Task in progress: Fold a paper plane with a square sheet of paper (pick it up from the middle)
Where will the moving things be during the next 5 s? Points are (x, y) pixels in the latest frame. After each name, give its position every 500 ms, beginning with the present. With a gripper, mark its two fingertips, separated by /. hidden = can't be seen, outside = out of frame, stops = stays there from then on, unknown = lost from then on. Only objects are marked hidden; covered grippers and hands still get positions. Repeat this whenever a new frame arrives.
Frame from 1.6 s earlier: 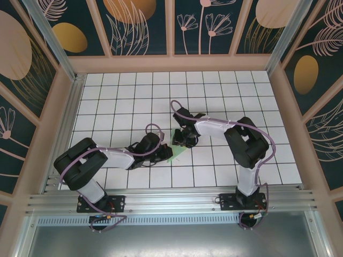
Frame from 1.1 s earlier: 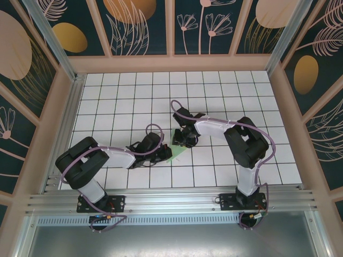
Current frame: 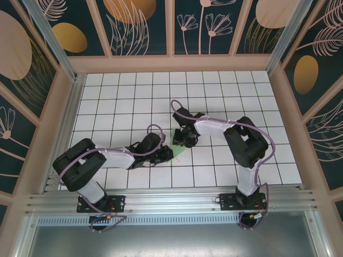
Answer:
robot's left gripper: (172, 156)/(173, 155) (171, 157)/(172, 156) (169, 156)/(170, 156) (170, 158)/(170, 158) (167, 159)/(168, 159) (171, 156)/(171, 156) (173, 159)/(173, 158) (170, 159)/(170, 159) (170, 160)/(170, 160) (172, 152)/(173, 152) (171, 155)/(172, 154)

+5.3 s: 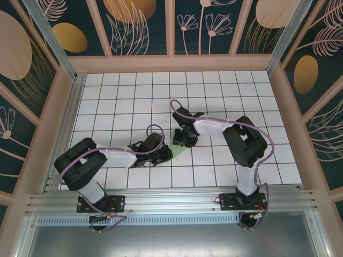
robot's right gripper: (178, 146)/(183, 147) (176, 141)/(183, 142) (178, 142)/(179, 142) (173, 148)/(174, 149) (174, 148)/(174, 148) (176, 143)/(176, 143) (177, 140)/(177, 140) (183, 127)/(184, 127) (189, 117)/(190, 117) (176, 146)/(176, 146) (172, 151)/(173, 151)

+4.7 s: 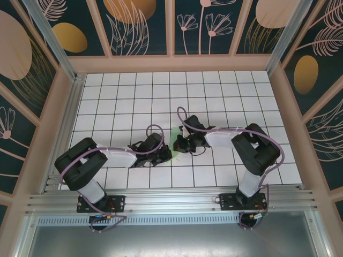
green folded paper: (179, 141) (178, 142) (177, 142) (176, 143) (175, 144) (174, 145) (174, 145) (174, 145) (179, 140) (201, 130) hidden
robot's left gripper: (170, 156)/(170, 156) (170, 156)/(170, 156) (170, 157)/(170, 156) (170, 157)/(170, 157) (165, 156)/(169, 155) (152, 143)/(162, 139) (146, 147)/(159, 141) (146, 148)/(159, 141) (143, 147)/(157, 139) (133, 133)/(146, 124) (119, 110)/(131, 99)
robot's right gripper: (174, 150)/(175, 150) (173, 150)/(173, 150) (176, 140)/(177, 140) (183, 128)/(184, 128) (188, 109)/(195, 112) (180, 131)/(190, 135) (175, 138)/(181, 141) (173, 139)/(178, 142) (177, 139)/(178, 139) (199, 117)/(199, 117) (200, 127)/(201, 126)

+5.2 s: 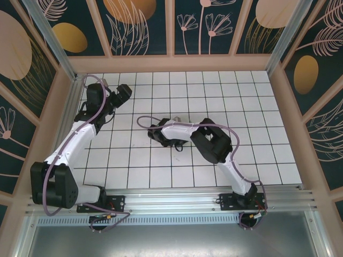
green folded paper: hidden (190, 140) (190, 140) (189, 139) (185, 131) (175, 118) (164, 115) (163, 119) (163, 138) (163, 145) (163, 145)
robot's left gripper: (115, 101)/(128, 90) (115, 107)/(128, 97) (123, 128)/(135, 118) (129, 137)/(139, 127) (140, 142)/(149, 134) (151, 131)/(156, 126) (158, 123)/(159, 122) (157, 122)/(158, 122) (159, 142)/(159, 141) (156, 151)/(156, 150) (157, 148)/(157, 148)
robot's right gripper: (191, 135)/(192, 133) (166, 130)/(176, 126) (191, 123)/(200, 124) (189, 129)/(194, 130) (186, 125)/(187, 125) (177, 104)/(177, 105) (170, 104)/(170, 104) (171, 104)/(173, 112) (179, 119)/(191, 126) (170, 140)/(175, 141) (167, 150)/(169, 150)

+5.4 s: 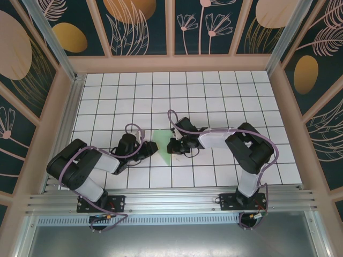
robot's left gripper: (157, 148)/(159, 147) (159, 147)/(162, 145) (162, 146)/(164, 144) (160, 148)/(162, 146) (159, 147)/(161, 146) (158, 145)/(158, 145) (159, 143)/(159, 142) (158, 144)/(162, 143) (163, 151)/(166, 150) (161, 153)/(163, 153) (158, 151)/(162, 150)
robot's right gripper: (168, 151)/(170, 152) (169, 151)/(169, 151) (169, 151)/(169, 151) (166, 150)/(170, 151) (166, 150)/(170, 150) (170, 142)/(174, 142) (167, 142)/(168, 142) (168, 144)/(169, 145) stops

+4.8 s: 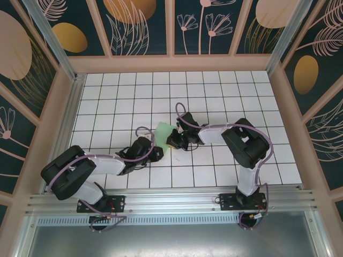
green folded paper: (165, 138) (165, 138) (166, 137) (172, 137) (170, 137) (170, 138) (171, 139) (172, 140) stops
robot's left gripper: (159, 152)/(162, 152) (159, 151)/(160, 151) (159, 150)/(159, 150) (162, 149)/(162, 149) (162, 149)/(162, 149) (162, 149)/(162, 149) (161, 148)/(162, 149) (156, 144)/(167, 148) (164, 152)/(168, 152) stops
robot's right gripper: (167, 144)/(168, 145) (167, 144)/(168, 145) (168, 138)/(173, 141) (170, 124)/(177, 131) (164, 128)/(172, 134) (163, 130)/(170, 134) (168, 132)/(168, 132) (171, 135)/(171, 135) stops

